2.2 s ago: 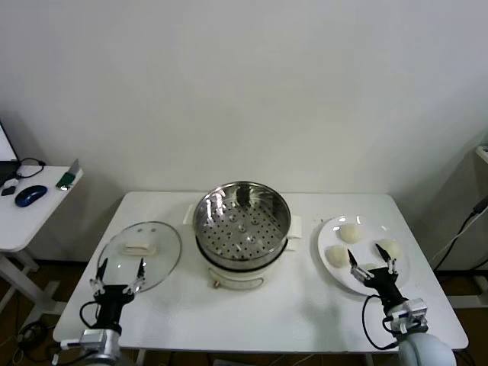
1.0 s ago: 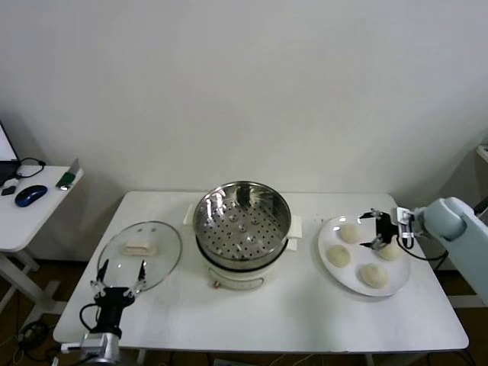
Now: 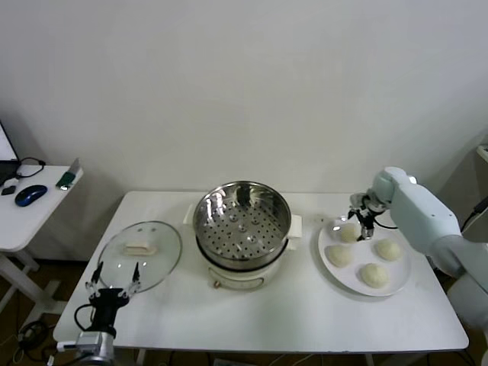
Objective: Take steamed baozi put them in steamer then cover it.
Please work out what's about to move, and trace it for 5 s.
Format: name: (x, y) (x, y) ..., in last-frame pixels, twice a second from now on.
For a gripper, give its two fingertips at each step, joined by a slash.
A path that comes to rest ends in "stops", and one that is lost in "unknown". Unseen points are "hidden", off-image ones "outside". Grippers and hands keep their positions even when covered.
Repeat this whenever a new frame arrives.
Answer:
white baozi: (350, 233) (350, 233) (349, 233) (327, 205) (306, 176) (274, 180) (241, 193) (241, 202) (240, 208) stops
robot's left gripper: (101, 263)/(136, 263) (101, 264)/(135, 265) (101, 266)/(135, 266) (99, 268)/(134, 268) (101, 271)/(136, 272) (101, 275)/(137, 275) (98, 277)/(134, 277) (97, 279)/(132, 279) (96, 281)/(132, 280) (98, 278)/(134, 278) (100, 276)/(136, 276)
robot's right gripper: (347, 219)/(355, 242) (345, 223)/(354, 243) (346, 226)/(353, 243) (343, 213)/(351, 229) (296, 168)/(310, 183) (244, 170)/(264, 178) (231, 195)/(252, 196) (229, 209)/(250, 208) (228, 204)/(254, 204) (251, 177)/(276, 190) (314, 188)/(325, 213)

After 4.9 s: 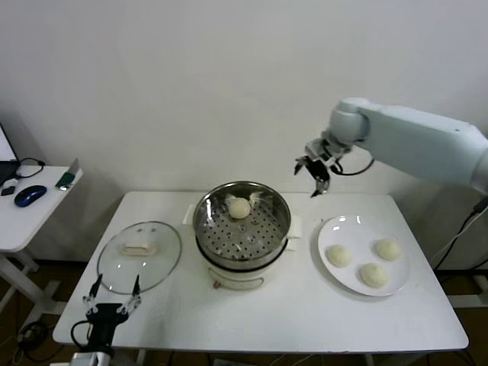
white baozi: (339, 255) (339, 255) (339, 255) (339, 255) (333, 248) (301, 217) (270, 186) (248, 187) (234, 208) (220, 230) (220, 230)
robot's left gripper: (100, 275)/(136, 276) (95, 281)/(131, 281) (92, 285)/(129, 285) (92, 287)/(128, 287) (93, 287)/(130, 287) (99, 283)/(135, 283) (107, 282)/(143, 283) (110, 278)/(146, 279) stops
robot's right gripper: (303, 180)/(316, 204) (338, 223)/(345, 248) (339, 241)/(346, 265) (336, 245)/(342, 268) (337, 243)/(341, 262) (328, 196)/(329, 215) (274, 164)/(274, 184) (230, 189)/(231, 209) (220, 215)/(222, 236) (220, 217)/(222, 242) (250, 191)/(254, 216)

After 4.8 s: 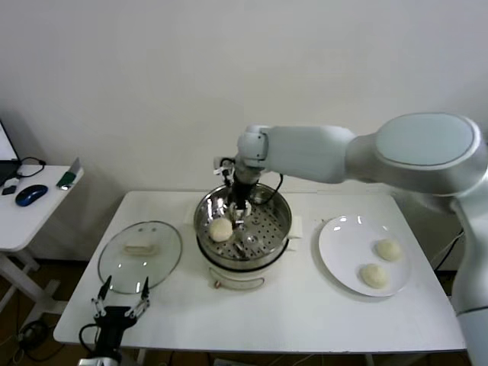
white baozi: (374, 275) (374, 275) (374, 275) (374, 275) (374, 275) (374, 274) (358, 238) (327, 206) (274, 197) (249, 236) (246, 246)
robot's left gripper: (110, 277)/(145, 278) (113, 279)/(148, 281) (109, 280)/(144, 283) (108, 286)/(144, 288) (105, 291)/(142, 293) (103, 291)/(139, 294) (105, 291)/(141, 293) (106, 292)/(142, 294) (105, 291)/(142, 294) (109, 292)/(145, 296) (109, 297)/(145, 300)
robot's right gripper: (231, 203)/(234, 227) (292, 191)/(298, 216) (349, 226)/(358, 253) (369, 255)/(379, 282) (369, 261)/(378, 288) (369, 263)/(377, 285) (359, 244)/(370, 264) (318, 191)/(338, 205) (260, 196)/(284, 202) (236, 237)/(261, 237) (231, 248)/(260, 247)

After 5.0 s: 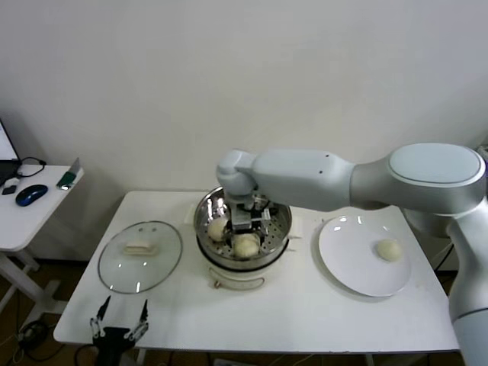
white baozi: (389, 249) (389, 249) (389, 249) (389, 249) (389, 249) (389, 249) (389, 249) (376, 231) (344, 200) (291, 168) (266, 197)
robot's left gripper: (109, 297)/(145, 300) (111, 298)/(147, 301) (120, 291)/(155, 296) (117, 292)/(152, 296) (114, 296)/(149, 300) (115, 298)/(149, 302) (115, 299)/(150, 303) (115, 302)/(150, 306) (127, 301)/(161, 306) (148, 297)/(181, 306) (159, 292)/(192, 302)
robot's right gripper: (231, 248)/(260, 247) (237, 219)/(266, 224) (300, 179)/(318, 201) (363, 212)/(374, 236) (385, 232)/(395, 257) (385, 237)/(395, 261) (382, 239)/(392, 262) (380, 234)/(388, 253) (341, 185)/(345, 203) (289, 161)/(291, 180) (264, 190)/(265, 209)

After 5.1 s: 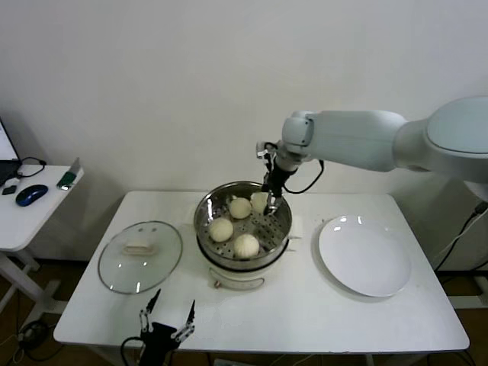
white baozi: (262, 203) (266, 221) stops
robot's left gripper: (160, 291)/(192, 301) (158, 292)/(191, 302) (155, 293)/(188, 303) (149, 290)/(182, 299) (137, 285)/(171, 293) (131, 275)/(166, 282) (125, 265)/(159, 275) (126, 251)/(149, 269) (135, 238)/(142, 256) (135, 231)/(137, 249) (137, 224)/(139, 241)
robot's right gripper: (262, 195)/(264, 215) (265, 213)/(267, 233) (264, 210)/(266, 233) (271, 187)/(271, 211) (287, 163)/(279, 187) (312, 165)/(294, 183) (346, 181)/(322, 192) (377, 210)/(350, 213) (390, 237)/(361, 237) (389, 246)/(360, 246) (388, 248)/(359, 248)

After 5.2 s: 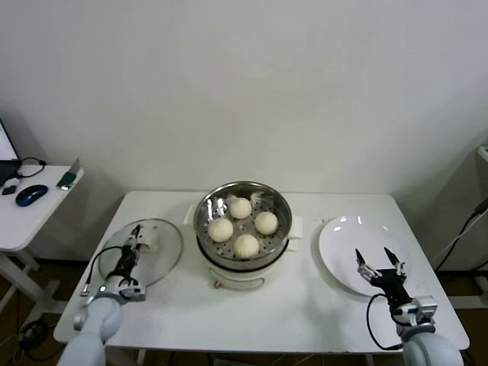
glass lid with white handle: (140, 254) (136, 251) (123, 243) (116, 226) (162, 211) (215, 209) (237, 215) (244, 220) stops
robot's left gripper: (138, 225)/(140, 238) (139, 231)/(140, 233) (124, 223)/(125, 224) (102, 204)/(103, 206) (151, 183)/(152, 185) (209, 182)/(210, 184) (239, 188)/(240, 190) (245, 194)/(245, 196) (244, 195)/(244, 197) (243, 196)/(243, 200) (238, 190)/(241, 208)
robot's right gripper: (387, 248)/(358, 249) (384, 248)/(355, 248) (383, 244)/(355, 245) (380, 235)/(351, 238) (373, 228)/(346, 232) (378, 231)/(350, 235) (384, 235)/(356, 239) stops

